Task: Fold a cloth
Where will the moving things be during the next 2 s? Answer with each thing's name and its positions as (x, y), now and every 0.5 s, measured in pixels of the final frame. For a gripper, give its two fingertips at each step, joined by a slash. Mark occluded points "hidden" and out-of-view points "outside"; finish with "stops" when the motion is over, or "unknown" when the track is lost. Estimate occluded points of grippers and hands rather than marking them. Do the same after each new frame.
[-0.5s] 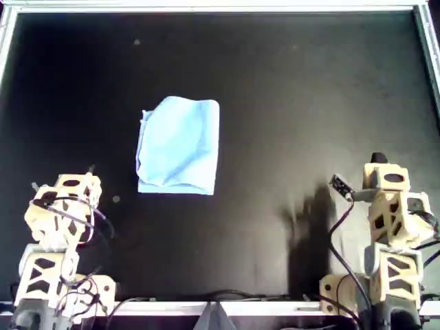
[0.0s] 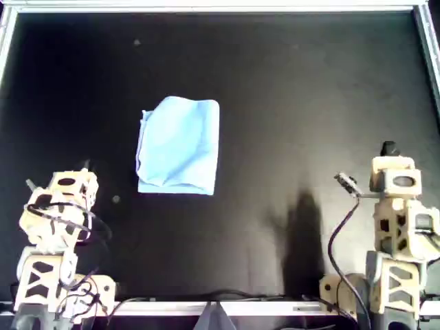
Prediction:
left gripper: (88, 161)/(86, 164) (89, 197)/(87, 200) (89, 219)/(87, 221) stops
right gripper: (386, 142)/(392, 142) (363, 170)/(368, 170) (346, 192)/(351, 191) (343, 200)/(347, 199) (343, 200)/(347, 199)

